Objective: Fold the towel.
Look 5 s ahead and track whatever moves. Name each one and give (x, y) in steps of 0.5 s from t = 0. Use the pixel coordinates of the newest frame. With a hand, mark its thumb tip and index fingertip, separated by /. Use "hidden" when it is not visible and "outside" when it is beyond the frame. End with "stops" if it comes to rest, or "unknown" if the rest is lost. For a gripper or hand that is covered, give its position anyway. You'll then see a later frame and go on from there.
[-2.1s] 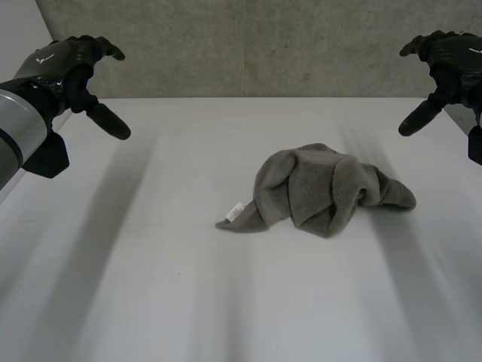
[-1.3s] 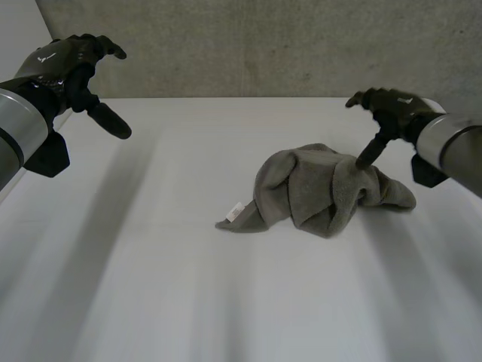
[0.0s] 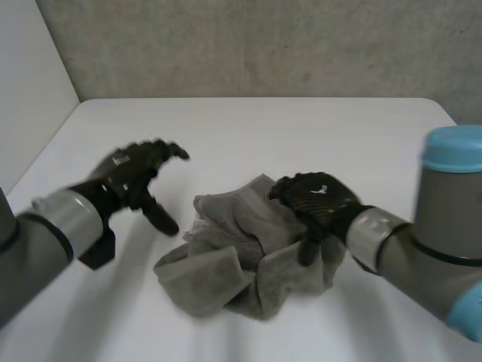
gray towel: (252, 253) (251, 251) (257, 249) (274, 246) (269, 248) (264, 124) (264, 121) (267, 197) (266, 199) stops
left robot hand: (175, 231)/(187, 157) (189, 298)/(216, 233) (177, 281)/(195, 241) (144, 268)/(156, 238) (144, 266)/(156, 236) (104, 117)/(113, 94) (100, 127)/(108, 104) (121, 219)/(129, 187) (115, 223)/(124, 176) (108, 228)/(119, 164) (126, 241)/(139, 194)
right robot hand: (304, 261)/(271, 195) (327, 292)/(288, 234) (353, 264)/(329, 227) (398, 263)/(371, 219) (383, 251)/(356, 219) (393, 109)/(376, 84) (382, 140)/(361, 110) (363, 244)/(335, 210) (368, 243)/(344, 213) (373, 242)/(352, 215) (374, 241)/(354, 216)

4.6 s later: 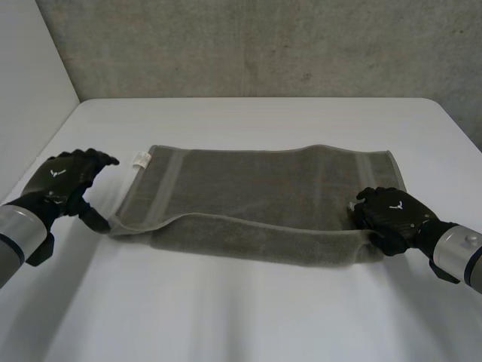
gray towel: (265, 202) (265, 202) (265, 202) (265, 202) (265, 202) (266, 204) (268, 207) (269, 209) (269, 213) stops
left robot hand: (106, 228)/(117, 162) (131, 244)/(144, 203) (133, 243)/(144, 213) (119, 238)/(127, 209) (112, 239)/(120, 209) (110, 239)/(118, 209) stops
right robot hand: (374, 241)/(354, 216) (374, 241)/(354, 216) (376, 239)/(355, 213) (377, 240)/(347, 214) (363, 238)/(322, 216) (371, 252)/(339, 237) (374, 266)/(343, 246) (382, 273)/(343, 244) (377, 279)/(329, 248) (376, 281)/(326, 251) (387, 279)/(337, 248)

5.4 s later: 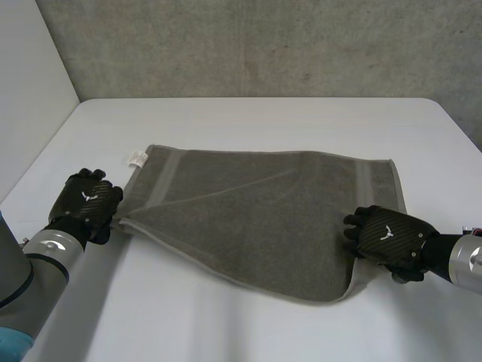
gray towel: (270, 216) (270, 216) (270, 216) (264, 211) (268, 216) (270, 218) (264, 205) (267, 203) (269, 199) (268, 192) (268, 198)
left robot hand: (108, 237)/(117, 207) (108, 237)/(117, 207) (108, 237)/(117, 207) (105, 225)/(112, 196) (111, 228)/(118, 202) (111, 228)/(118, 202) (90, 207)/(96, 186) (121, 193)/(130, 171) (142, 181)/(151, 160) (147, 175)/(154, 154) (150, 194)/(161, 142)
right robot hand: (396, 278)/(346, 247) (375, 287)/(324, 257) (373, 281)/(338, 261) (394, 252)/(363, 235) (392, 275)/(362, 255) (391, 280)/(364, 262) (461, 213)/(435, 189) (434, 179)/(413, 160) (412, 158)/(395, 141) (398, 158)/(381, 134) (390, 176)/(370, 141)

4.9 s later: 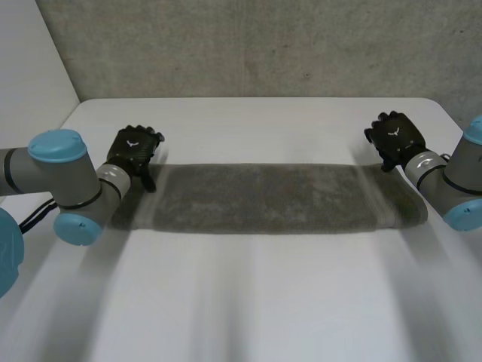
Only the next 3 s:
gray towel: (268, 198) (268, 198) (283, 199) (308, 200) (318, 203) (280, 208) (280, 208)
left robot hand: (151, 189)/(163, 140) (143, 211)/(155, 153) (139, 221)/(150, 158) (137, 221)/(147, 158) (135, 222)/(146, 158) (149, 216)/(161, 152) (203, 198)/(220, 128)
right robot hand: (386, 169)/(368, 136) (406, 204)/(382, 161) (417, 197)/(392, 155) (422, 162)/(398, 129) (386, 153)/(361, 126) (247, 228)/(215, 190) (331, 224)/(300, 161)

